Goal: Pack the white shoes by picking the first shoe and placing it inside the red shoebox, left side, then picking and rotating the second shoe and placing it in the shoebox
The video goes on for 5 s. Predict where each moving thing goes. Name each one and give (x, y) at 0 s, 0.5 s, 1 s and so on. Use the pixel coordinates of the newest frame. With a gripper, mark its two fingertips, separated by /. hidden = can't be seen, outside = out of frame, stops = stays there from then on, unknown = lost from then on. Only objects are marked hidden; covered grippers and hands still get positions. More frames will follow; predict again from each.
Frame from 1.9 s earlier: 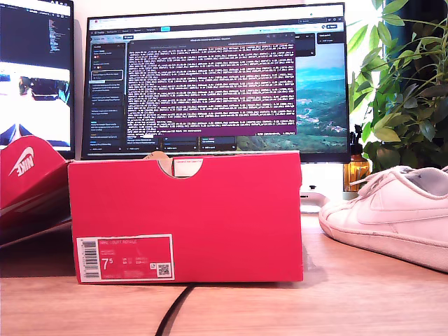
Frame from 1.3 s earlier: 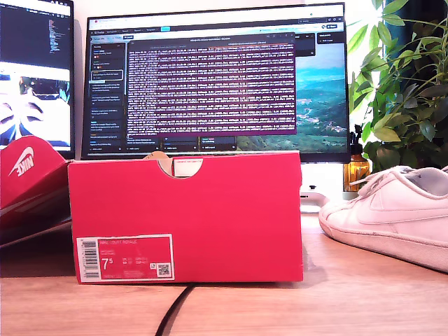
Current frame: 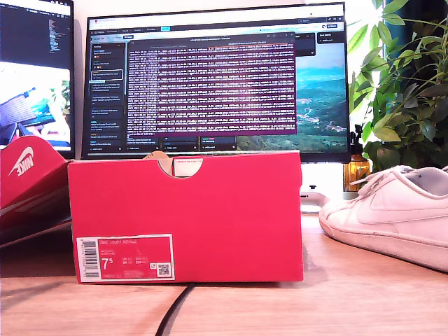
white sneaker: (406, 217) (406, 217) (406, 217) (406, 217) (406, 217) (409, 218) (401, 190) (366, 120) (292, 126) (218, 135) (193, 158)
red shoebox: (186, 218) (186, 218) (189, 218) (191, 218) (196, 217) stops
left gripper: outside (25, 147)/(28, 142) (51, 181)/(54, 176) (77, 216)/(80, 211) (83, 214)/(85, 209) (85, 213)/(87, 208) (81, 218)/(84, 213) (73, 223)/(79, 218) stops
right gripper: outside outside outside (393, 134)/(409, 140) (405, 173)/(433, 180) (405, 232)/(435, 220) (377, 200)/(398, 190) (327, 118)/(343, 119) (260, 117)/(276, 120) (193, 120)/(208, 126) (172, 132)/(191, 141)

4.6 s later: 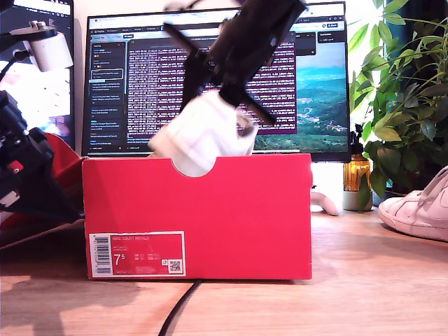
white sneaker: (203, 137) (191, 163) (179, 189) (171, 205) (170, 208) stops
white sneaker: (440, 207) (440, 207) (440, 207) (440, 207) (440, 207) (440, 207) (440, 207) (440, 207) (440, 207) (437, 207) (431, 206)
right gripper: (180, 120)/(195, 127) (170, 135)/(189, 145) (161, 149)/(184, 162) (188, 155)/(215, 167) (269, 148)/(298, 153) (338, 134)/(373, 133) (372, 100)/(413, 99) (438, 106)/(447, 102) outside outside outside

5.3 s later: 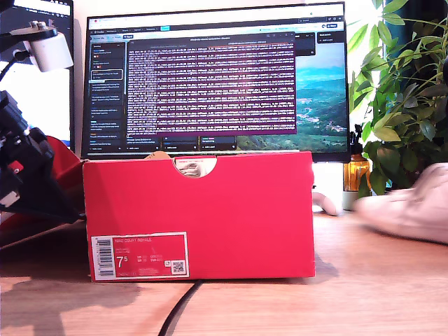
white sneaker: (427, 205) (389, 141) (342, 32) (264, 14) (245, 79) (246, 119) (248, 151) (250, 184) (249, 199) (249, 213) hidden
left gripper: (74, 223)/(79, 217) (74, 223)/(79, 217) (74, 223)/(79, 217) (74, 223)/(79, 217) (74, 223)/(79, 217) (74, 223)/(79, 217) (74, 223)/(79, 217) (74, 223)/(79, 217) (74, 222)/(79, 217) (74, 222)/(80, 216) (67, 183)/(73, 177)
right gripper: outside outside outside outside (265, 71)/(274, 74) (262, 99)/(271, 102) (258, 134)/(267, 136) (251, 161)/(260, 162) (249, 159)/(255, 159) (246, 158)/(251, 155) (275, 158)/(280, 154)

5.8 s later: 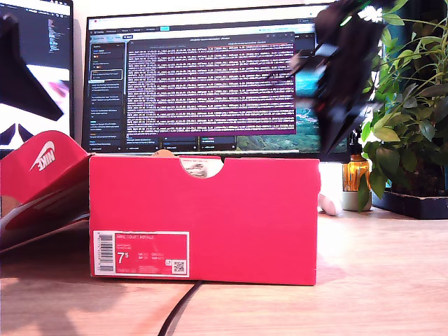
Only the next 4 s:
left gripper: (57, 120)/(63, 113) (32, 99)/(36, 92) (19, 87)/(22, 81) outside outside outside outside outside outside
right gripper: (322, 158)/(327, 152) (368, 128)/(374, 125) (391, 112)/(398, 111) outside outside outside outside outside outside

